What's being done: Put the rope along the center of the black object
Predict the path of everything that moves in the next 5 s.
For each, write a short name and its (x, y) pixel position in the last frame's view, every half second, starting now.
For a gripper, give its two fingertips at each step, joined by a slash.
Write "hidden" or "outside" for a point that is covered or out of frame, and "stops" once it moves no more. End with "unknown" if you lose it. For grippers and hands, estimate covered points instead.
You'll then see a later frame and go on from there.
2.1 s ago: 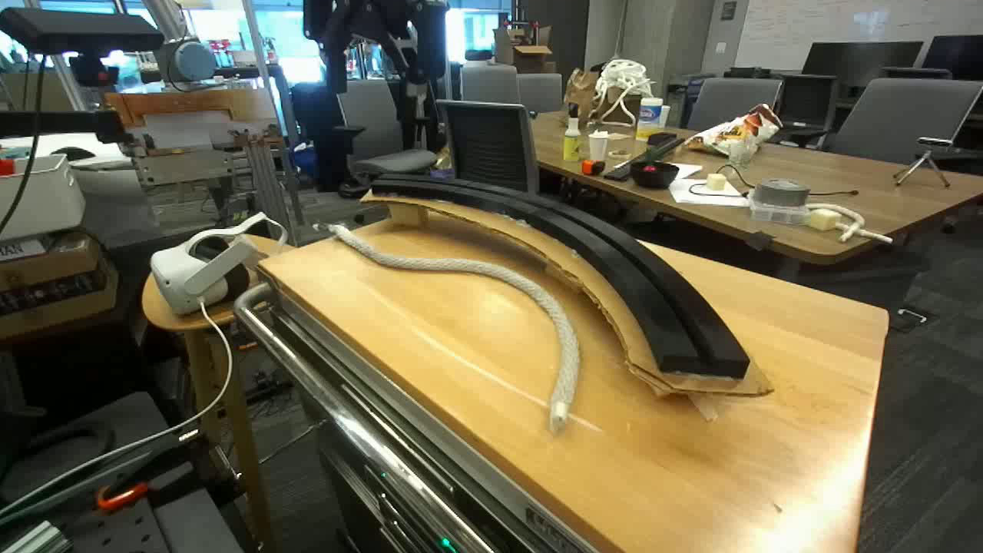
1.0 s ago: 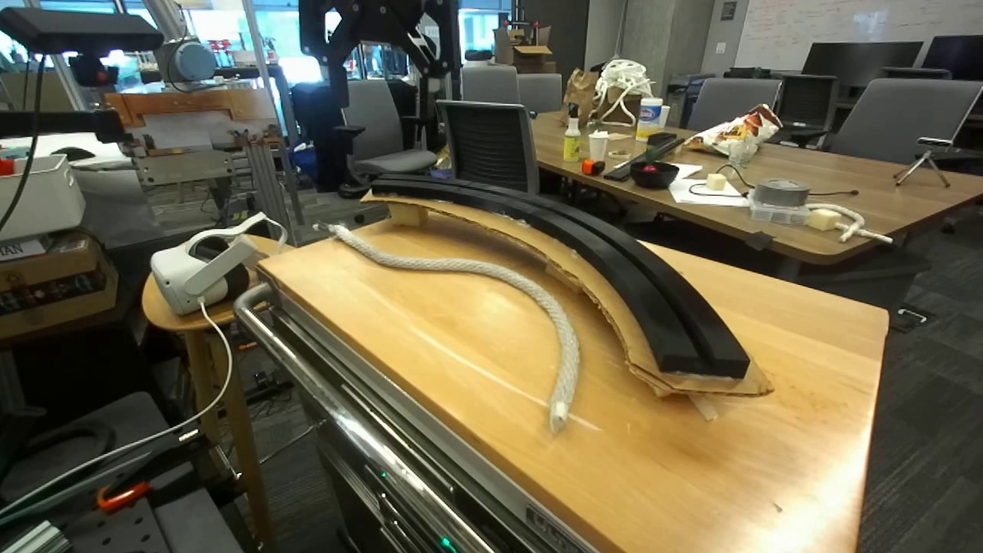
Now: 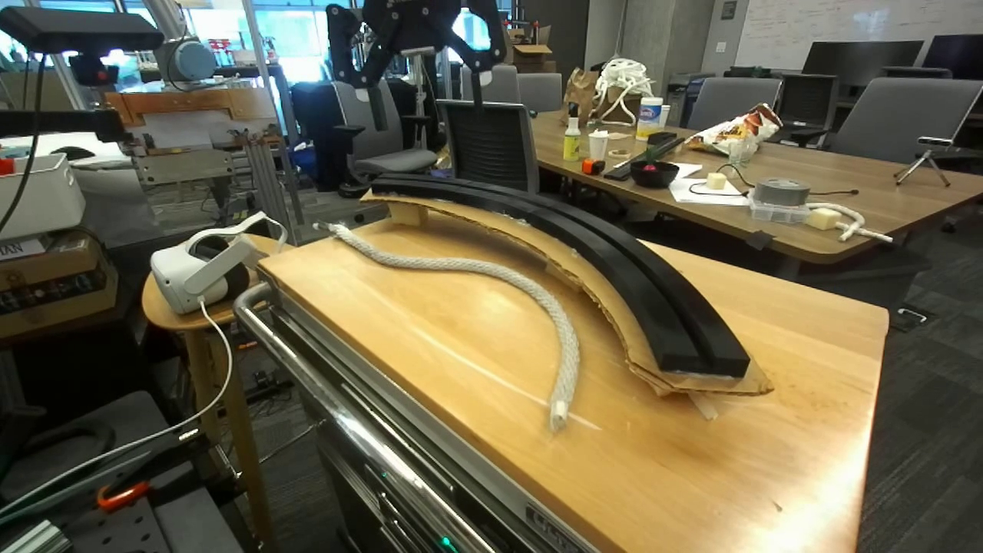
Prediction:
gripper: (478, 119)/(388, 132) (447, 119)/(370, 134) (451, 117)/(380, 138) (399, 142)/(346, 168) (378, 152)/(327, 177) (385, 173)/(343, 196) (401, 185)/(361, 201) (396, 201)/(354, 215) (379, 243)/(337, 255) (375, 245)/(355, 251) (371, 246)/(366, 247)

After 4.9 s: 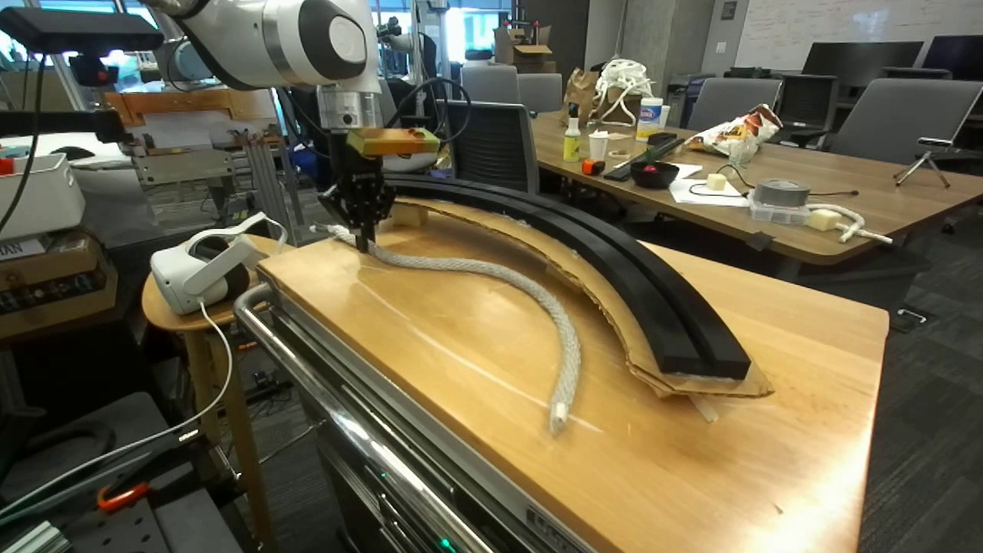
gripper: (369, 248)/(364, 250) (389, 179)/(385, 182) (380, 193)/(375, 198) (374, 208)/(368, 214) (377, 171)/(371, 177) (368, 136)/(363, 140) (402, 133)/(402, 133) (415, 131)/(405, 139) (414, 144)/(389, 162) (402, 184)/(356, 214) (401, 186)/(357, 220)

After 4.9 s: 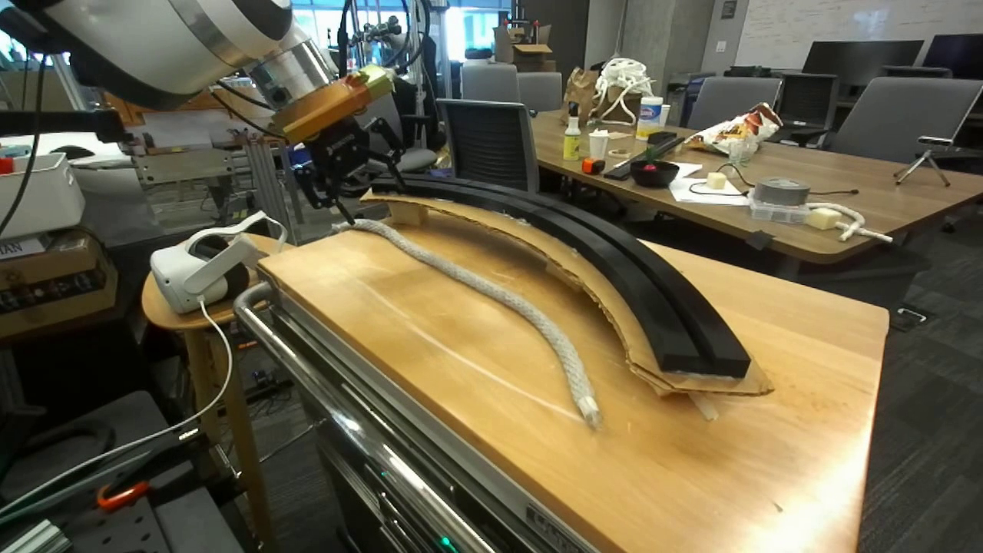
gripper: (400, 189)/(354, 222) (420, 195)/(376, 227) (421, 207)/(374, 237) (445, 206)/(394, 236) (508, 218)/(444, 253) (503, 218)/(440, 253) (500, 226)/(437, 260) (486, 269)/(422, 300) (485, 269)/(420, 300) (451, 270)/(391, 297) (500, 251)/(437, 276)

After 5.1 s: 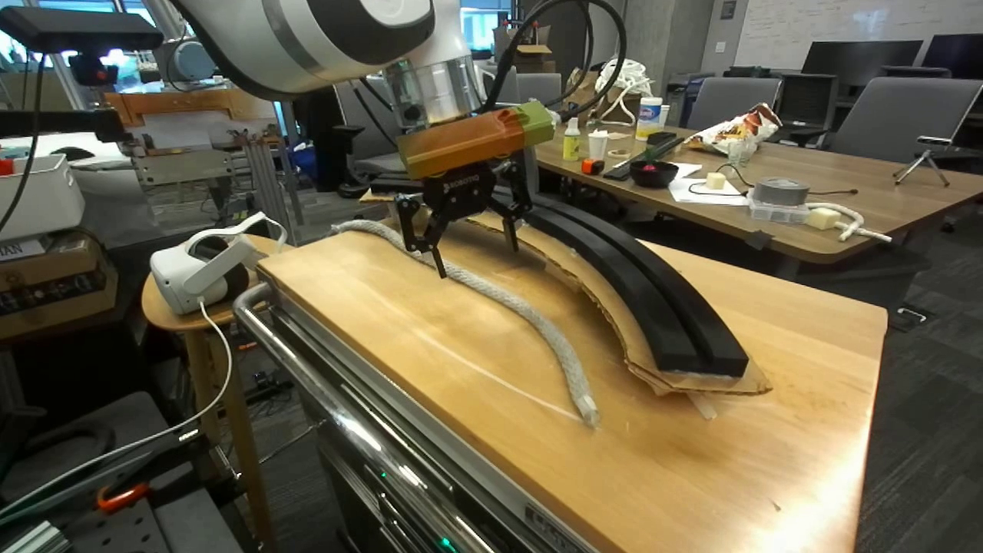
white rope: (487, 296) (487, 296) (487, 296) (487, 296) (487, 296) (485, 298) (487, 299) (505, 289) (522, 257) (532, 246) (537, 256)
gripper: (509, 251)/(445, 276) (511, 264)/(447, 290) (576, 288)/(498, 312) (595, 324)/(508, 337) (590, 350)/(504, 357) (582, 358)/(519, 367) (556, 364)/(540, 367) (599, 328)/(590, 333) (624, 242)/(615, 248) (655, 223)/(645, 229) (665, 259)/(655, 263)

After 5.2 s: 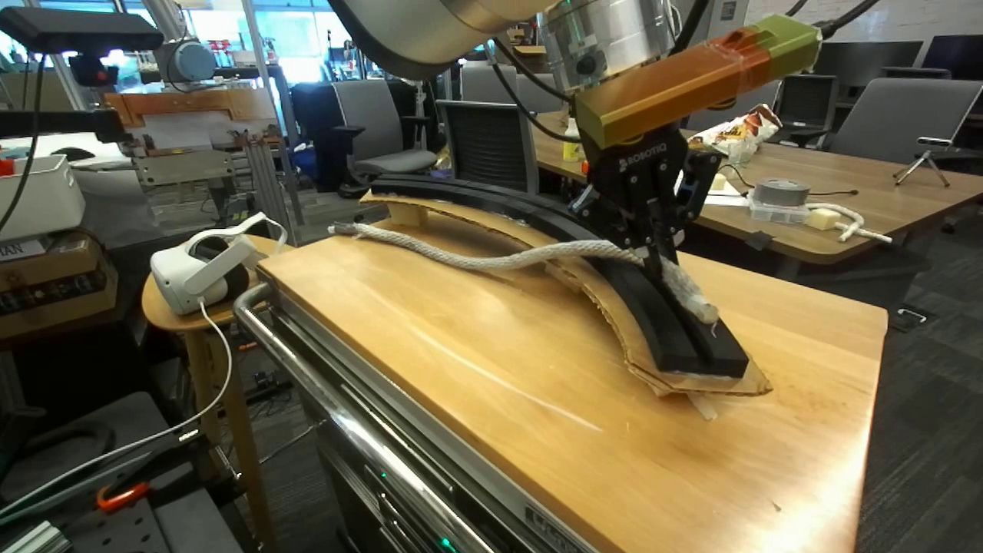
gripper: (668, 272)/(658, 276) (661, 287)/(651, 290) (651, 282)/(641, 284) (672, 280)/(662, 283) (669, 286)/(654, 291) (693, 263)/(631, 286) (621, 190)/(544, 214) (476, 208)/(401, 207) (476, 212)/(404, 214) (391, 199)/(334, 199) (375, 202)/(319, 200)

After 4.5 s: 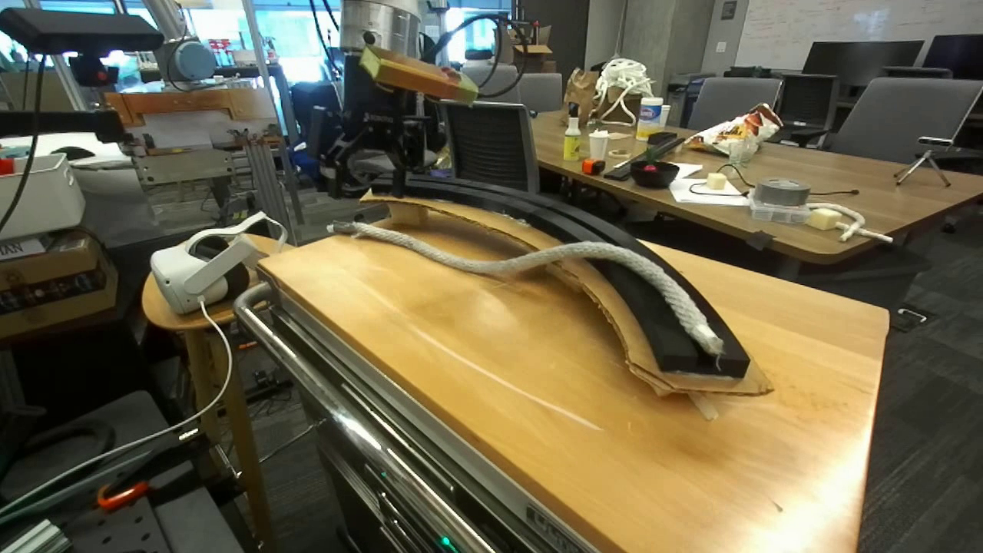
gripper: (398, 199)/(341, 201) (375, 202)/(319, 200) (369, 204)/(321, 210) (366, 213)/(320, 222) (374, 228)/(328, 237) (385, 234)/(339, 244) (391, 230)/(345, 241) (390, 241)/(363, 248) (386, 243)/(380, 244) (396, 227)/(390, 229) (412, 179)/(407, 181)

